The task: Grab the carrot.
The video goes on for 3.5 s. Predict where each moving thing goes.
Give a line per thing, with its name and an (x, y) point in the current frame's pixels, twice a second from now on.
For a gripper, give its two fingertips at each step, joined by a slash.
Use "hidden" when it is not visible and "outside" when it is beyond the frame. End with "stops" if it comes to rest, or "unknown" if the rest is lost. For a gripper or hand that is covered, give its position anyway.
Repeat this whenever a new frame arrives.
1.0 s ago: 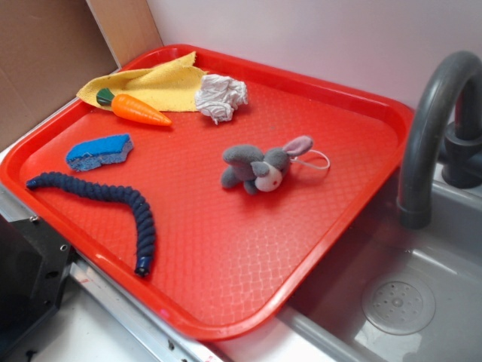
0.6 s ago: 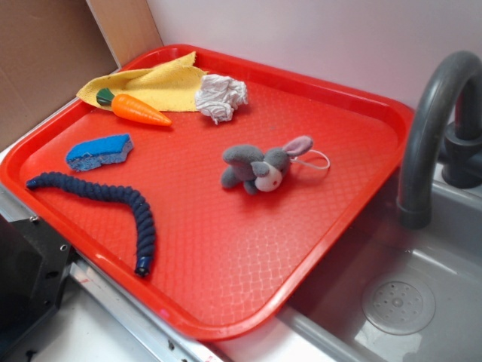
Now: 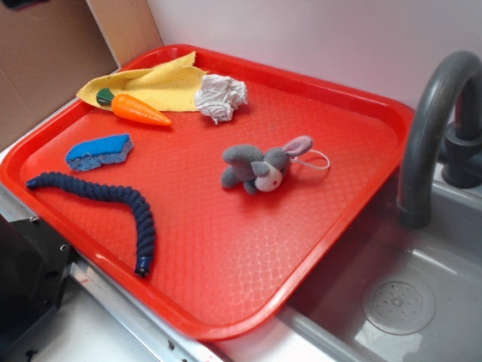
orange toy carrot: (134, 109) (134, 109) (134, 109) (134, 109) (131, 103) (123, 90) (97, 51) (62, 9)
robot's right gripper: outside/(29, 16) (31, 54)/(85, 25) (72, 88)/(110, 57) (99, 124)/(135, 94) (112, 134)/(144, 108) (108, 125)/(137, 105) (83, 69)/(118, 54) (70, 20)/(104, 12)

